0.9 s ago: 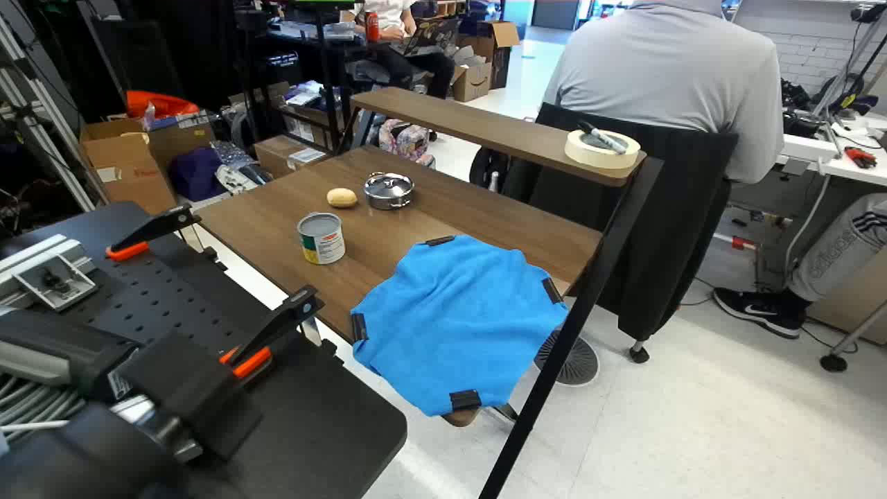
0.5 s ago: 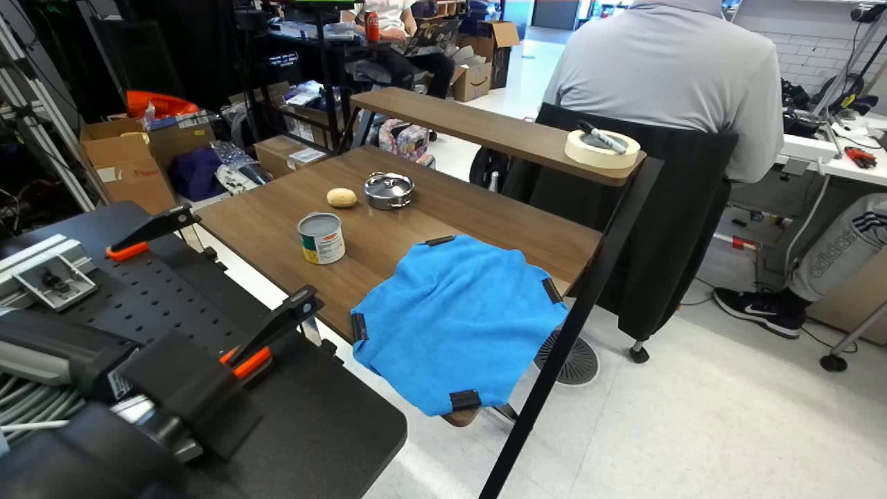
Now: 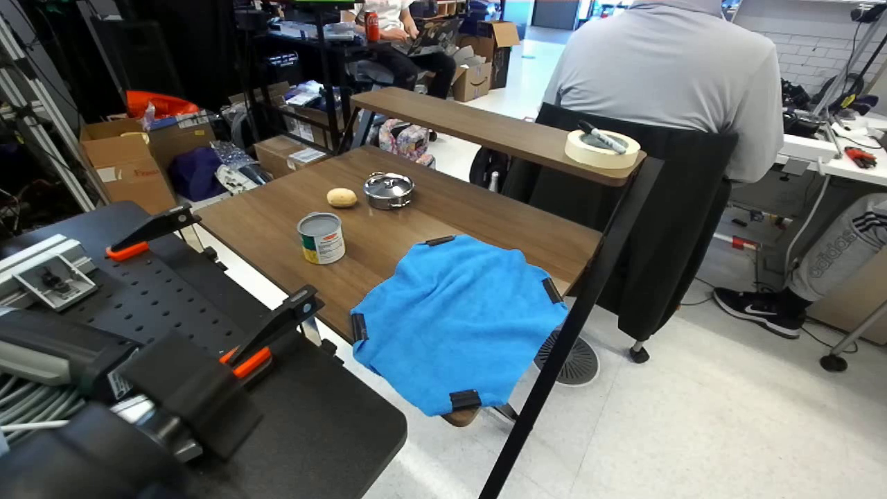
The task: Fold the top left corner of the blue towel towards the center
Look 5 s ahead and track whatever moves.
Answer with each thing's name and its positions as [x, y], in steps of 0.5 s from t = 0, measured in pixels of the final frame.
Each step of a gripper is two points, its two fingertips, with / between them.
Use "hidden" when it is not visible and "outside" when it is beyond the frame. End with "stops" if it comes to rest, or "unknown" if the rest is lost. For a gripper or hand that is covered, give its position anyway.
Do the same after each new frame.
gripper: outside outside [175, 12]/outside [300, 60]/[311, 28] [390, 131]/[396, 100] [426, 182]/[428, 153] [444, 217]/[440, 189] [441, 243]/[434, 215] [442, 252]/[435, 229] [441, 243]/[438, 235] [436, 225]/[435, 224]

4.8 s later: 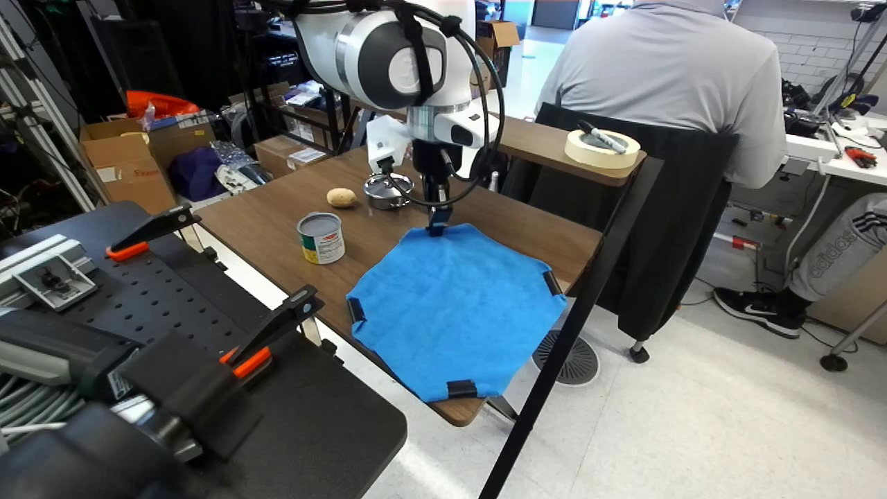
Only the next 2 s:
gripper: [436, 235]/[436, 234] [435, 207]/[435, 206] [444, 218]/[444, 216] [460, 259]/[459, 257] [452, 289]/[452, 287]

